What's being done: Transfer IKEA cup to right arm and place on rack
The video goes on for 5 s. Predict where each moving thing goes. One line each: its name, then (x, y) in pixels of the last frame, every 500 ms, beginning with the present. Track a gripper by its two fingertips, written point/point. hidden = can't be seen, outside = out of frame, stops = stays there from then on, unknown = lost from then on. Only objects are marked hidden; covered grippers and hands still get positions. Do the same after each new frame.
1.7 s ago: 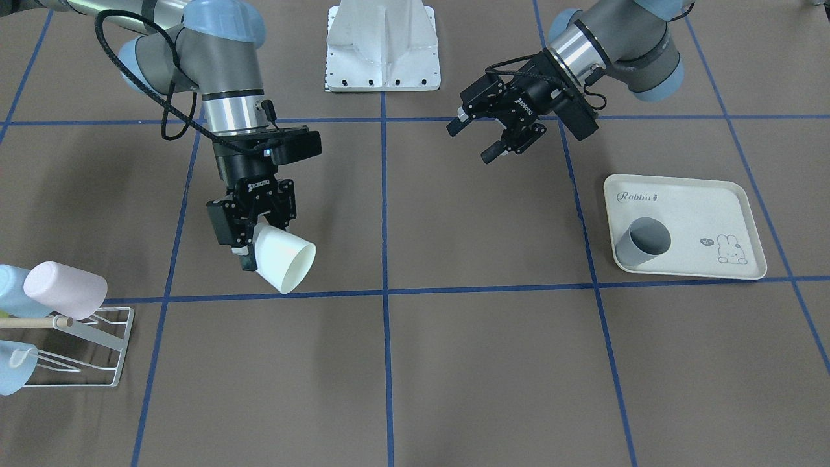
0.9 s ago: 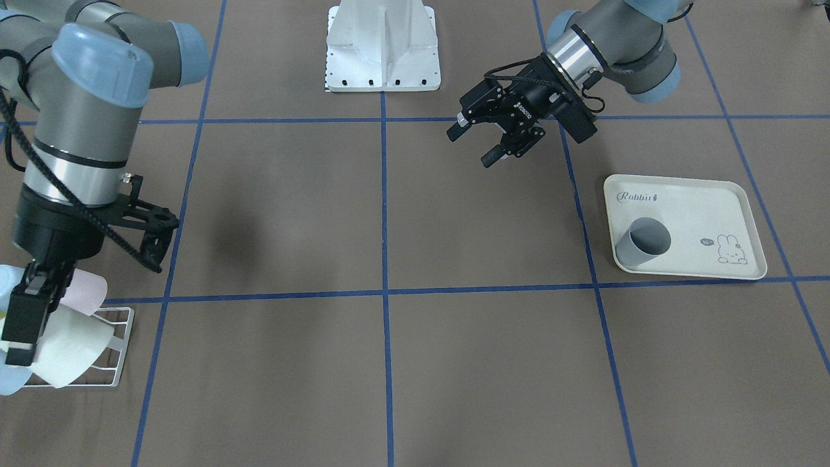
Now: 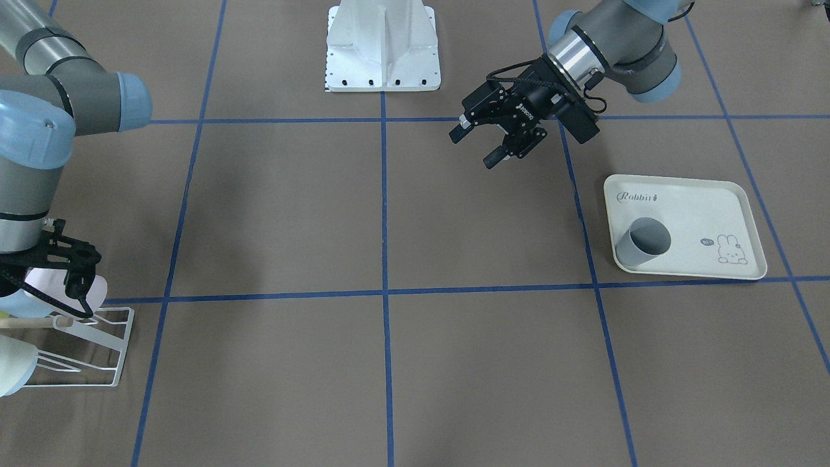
cream white cup: (1, 365) (1, 365) (1, 365) (15, 364) (29, 363) (43, 366) (55, 372) stops
robot's left gripper: (484, 164)/(453, 139) (485, 165)/(454, 140) (485, 165)/(454, 140) (485, 165)/(454, 140) (485, 165)/(454, 140) (485, 165)/(453, 140) (484, 165)/(453, 140) (484, 165)/(453, 140) (496, 169)/(464, 144) (602, 189)/(564, 166) (702, 224)/(656, 208)
robot's right gripper: outside outside outside outside outside (2, 340)/(2, 380) (12, 340)/(10, 386) (66, 348)/(45, 396) (194, 302)/(141, 337) (333, 231)/(274, 255) (375, 203)/(321, 226)

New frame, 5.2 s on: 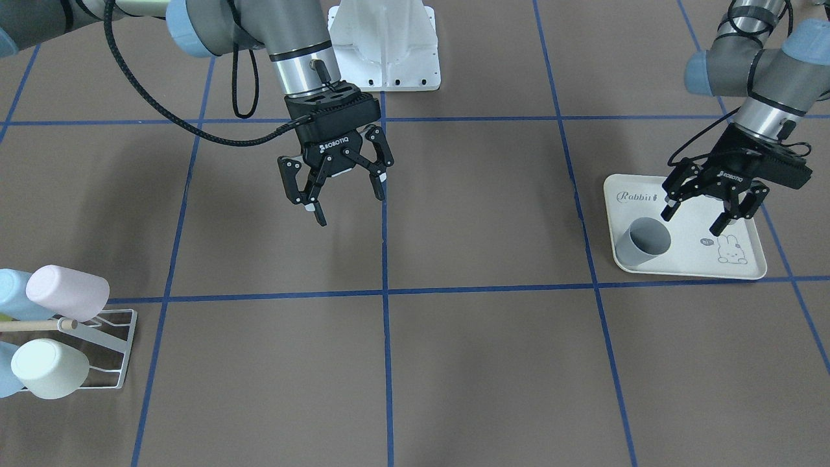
grey cup: (642, 243) (642, 243) (642, 243) (642, 243) (641, 240) (638, 225) (566, 190) (495, 154) (456, 141) (444, 148) (434, 153)
robot's left gripper: (711, 233)/(665, 219) (723, 254)/(677, 244) (697, 257)/(659, 247) (674, 253)/(652, 247) (664, 250)/(663, 250) (672, 238)/(671, 237) (638, 206)/(637, 206) (536, 161)/(535, 160) (472, 158)/(471, 157) (467, 169)/(466, 168) (462, 167)/(461, 166)
robot's right gripper: (378, 200)/(325, 224) (381, 196)/(329, 219) (381, 196)/(329, 218) (381, 196)/(330, 218) (382, 196)/(330, 218) (382, 198)/(331, 219) (404, 196)/(355, 220) (410, 169)/(376, 201) (417, 156)/(387, 187) (419, 153)/(390, 183) (423, 144)/(394, 173)

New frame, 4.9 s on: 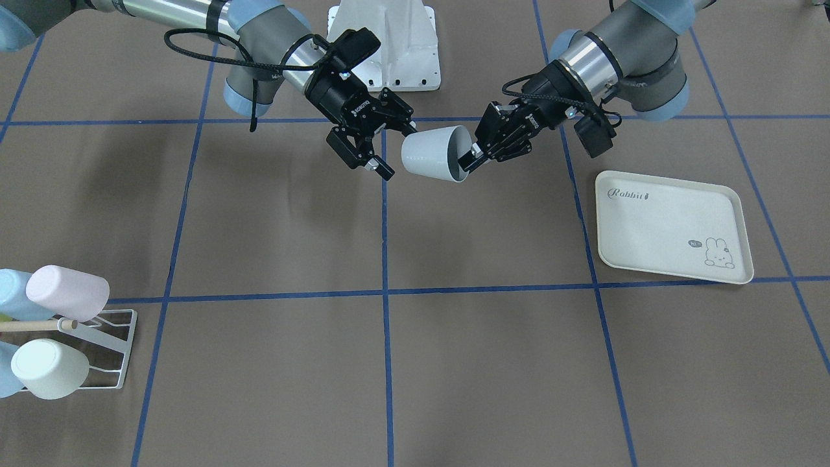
grey cup: (436, 153) (430, 151) (424, 149) (422, 148) (422, 149) (417, 154) (412, 162) (406, 170) (327, 210) (241, 253) hidden
robot's left gripper: (463, 167)/(462, 167) (460, 166)/(459, 166) (450, 161)/(449, 161) (449, 161)/(448, 161) (448, 161)/(447, 160) (447, 161)/(446, 160) (456, 167)/(443, 155) (491, 176)/(463, 150) (535, 195)/(502, 170) (583, 207)/(537, 186) (587, 205)/(540, 185)
robot's right gripper: (422, 146)/(393, 176) (423, 143)/(395, 171) (423, 144)/(395, 172) (424, 146)/(399, 172) (424, 150)/(403, 171) (423, 152)/(404, 172) (423, 153)/(403, 173) (411, 167)/(389, 186) (352, 222)/(324, 239) (220, 247)/(189, 263) (4, 266)/outside

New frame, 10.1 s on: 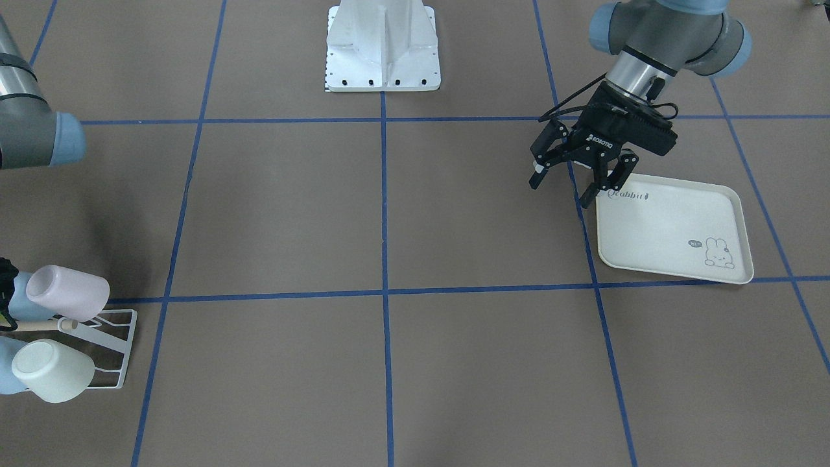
robot's left gripper: (580, 205)/(534, 187) (580, 205)/(534, 186) (580, 204)/(533, 186) (579, 204)/(533, 185) (582, 196)/(536, 176) (598, 194)/(550, 174) (763, 200)/(700, 181) outside outside outside outside
robot's right gripper: outside outside outside outside (56, 276)/outside (85, 251)/(9, 272) outside outside outside outside outside

